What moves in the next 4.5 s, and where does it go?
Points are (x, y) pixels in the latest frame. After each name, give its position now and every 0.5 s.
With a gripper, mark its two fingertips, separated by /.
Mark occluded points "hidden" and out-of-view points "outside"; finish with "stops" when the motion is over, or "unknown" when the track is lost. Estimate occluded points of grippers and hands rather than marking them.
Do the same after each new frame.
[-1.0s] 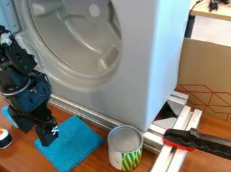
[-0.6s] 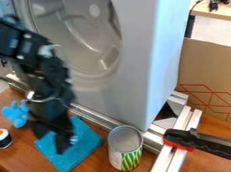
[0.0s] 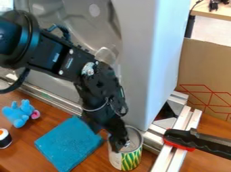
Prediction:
tin can with green and yellow label: (125, 148) (125, 148) (125, 148) (113, 161) hidden hidden hidden hidden hidden hidden
black robot gripper: (96, 133)/(116, 152) (115, 139)/(136, 154) (122, 142)/(145, 156) (110, 162)/(134, 169) outside outside outside (58, 165)/(82, 171) stops

